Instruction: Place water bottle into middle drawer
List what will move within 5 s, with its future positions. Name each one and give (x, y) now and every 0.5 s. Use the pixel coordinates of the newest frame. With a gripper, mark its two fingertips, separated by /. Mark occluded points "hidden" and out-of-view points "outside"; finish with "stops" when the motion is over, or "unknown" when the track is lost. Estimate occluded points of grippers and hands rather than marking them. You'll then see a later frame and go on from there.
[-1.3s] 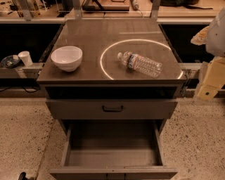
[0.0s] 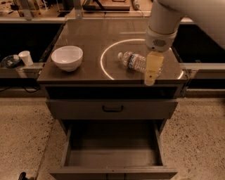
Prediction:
clear plastic water bottle: (141, 65) (141, 65) (141, 65) (139, 66) (138, 67) (137, 71) (142, 82) (143, 83) (133, 97) (130, 99) (130, 101)
robot gripper with yellow fingers: (149, 84)/(152, 49) (139, 80)/(143, 47) (131, 76)/(137, 49) (130, 76)/(135, 54) (128, 76)/(132, 59) (126, 78)/(129, 65) (130, 88)/(133, 73) (130, 88)/(134, 73) (122, 101)/(125, 86) (121, 102)/(126, 88) (124, 104)/(128, 91)

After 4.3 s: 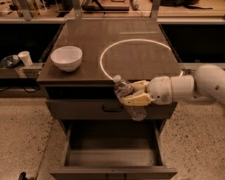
clear plastic water bottle: (129, 99) (130, 100) (131, 108) (133, 118) (135, 127) (134, 132) (133, 138) (132, 143) stops
robot gripper with yellow fingers: (120, 101)/(125, 88) (123, 103)/(127, 90) (126, 111)/(129, 98) (128, 122)/(131, 109) (130, 132)/(131, 118) (129, 137)/(130, 124) (127, 142)/(129, 129) (126, 147)/(127, 134) (125, 148)/(126, 136) stops

